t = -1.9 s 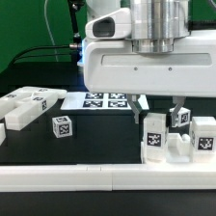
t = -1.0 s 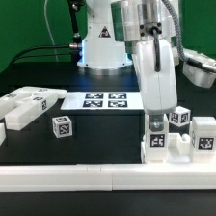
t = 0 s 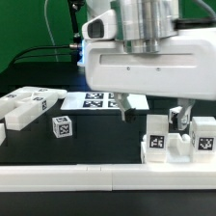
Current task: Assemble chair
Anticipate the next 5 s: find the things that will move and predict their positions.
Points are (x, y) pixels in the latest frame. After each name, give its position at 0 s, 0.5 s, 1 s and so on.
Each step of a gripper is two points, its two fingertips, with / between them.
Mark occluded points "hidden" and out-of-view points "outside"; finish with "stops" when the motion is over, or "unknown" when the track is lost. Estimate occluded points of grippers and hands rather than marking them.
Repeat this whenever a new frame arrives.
gripper: (134, 122)/(175, 127) (142, 127)/(182, 128) (148, 125)/(166, 128) (155, 124)/(162, 131) (140, 122)/(177, 130) (136, 130)/(183, 130) (145, 132)/(172, 133) (151, 127)/(165, 133) (156, 127)/(161, 136) (136, 128)/(168, 139) (134, 131)/(179, 134)

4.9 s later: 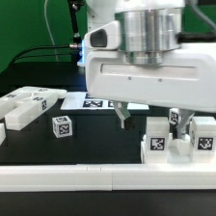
gripper: (132, 130)/(173, 137) (139, 132)/(172, 134) (144, 132)/(159, 137) (152, 129)/(152, 136) (151, 127)/(150, 135) (154, 110)/(157, 126) (157, 108)/(164, 123) (161, 97)/(186, 107) (148, 103)/(190, 106) (139, 109)/(181, 108) (121, 117)/(161, 116)

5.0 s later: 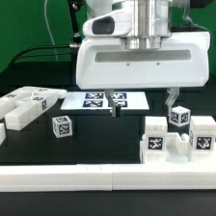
white chair leg: (155, 142) (155, 142) (153, 142) (154, 142) (157, 142) (154, 135) (142, 107) (151, 107) (145, 115) (140, 120) (139, 124)
white chair seat with leg: (183, 152) (183, 152) (180, 152) (181, 152) (184, 152) (180, 146) (166, 121) (174, 111) (169, 110) (166, 110) (166, 114)
gripper: (121, 117)/(161, 116) (122, 132)/(164, 134) (122, 155)/(163, 156) (132, 160)/(165, 160) (142, 160)/(146, 160) (137, 155)/(139, 155) (130, 117)/(132, 117) (138, 112)/(140, 112) (131, 105)/(133, 105) (130, 110)/(132, 110) (131, 112)/(133, 112)

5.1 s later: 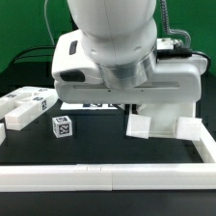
white chair leg: (139, 126) (141, 133) (139, 137) (138, 148) (145, 142) (140, 145) (137, 144) (138, 142) (140, 139) (144, 141) (145, 143)
white chair seat with leg: (166, 116) (165, 121) (163, 125) (163, 137) (166, 130) (162, 131) (160, 131) (159, 128) (160, 124) (163, 126) (168, 126)
gripper: (131, 113)/(132, 113) (128, 118)/(130, 118) (128, 122)/(130, 122) (129, 130)/(131, 130) (132, 123)/(134, 123) (129, 126)/(131, 126) (127, 125)/(129, 125) (124, 123)/(126, 123) (127, 120)/(129, 119) (131, 119)/(133, 119) (135, 127)/(137, 127)

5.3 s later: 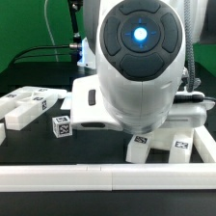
gripper: (133, 128)/(139, 128) (114, 120)/(153, 119) (99, 78)/(141, 74) (125, 67)/(165, 64) (129, 70)/(168, 68) (87, 72)/(123, 70) (78, 78)/(112, 77) (49, 85)/(81, 84) (21, 94)/(50, 95) (13, 109)/(42, 111) (18, 113)/(42, 115)

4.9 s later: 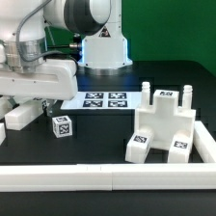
white chair leg: (139, 146) (139, 146) (139, 146) (139, 146) (139, 146) (139, 146) (139, 146) (139, 146) (139, 146) (137, 146) (135, 146)
white chair seat with leg: (167, 124) (167, 124) (167, 124) (167, 124) (167, 124) (167, 124) (167, 124) (167, 124) (166, 124) (165, 125) (162, 125)
white chair backrest: (27, 104) (26, 105) (36, 77) (60, 57) (88, 56) (123, 51) (156, 60) (174, 69) (171, 72) (168, 78) (165, 84)
gripper: (16, 113)/(45, 115) (24, 113)/(36, 114) (32, 78)/(45, 78) (81, 63)/(96, 63) (90, 57)/(106, 58) (141, 58)/(159, 59) (172, 70)/(191, 71) (185, 77)/(205, 79) (179, 80)/(197, 81) (177, 87)/(195, 89) (167, 99)/(185, 100)

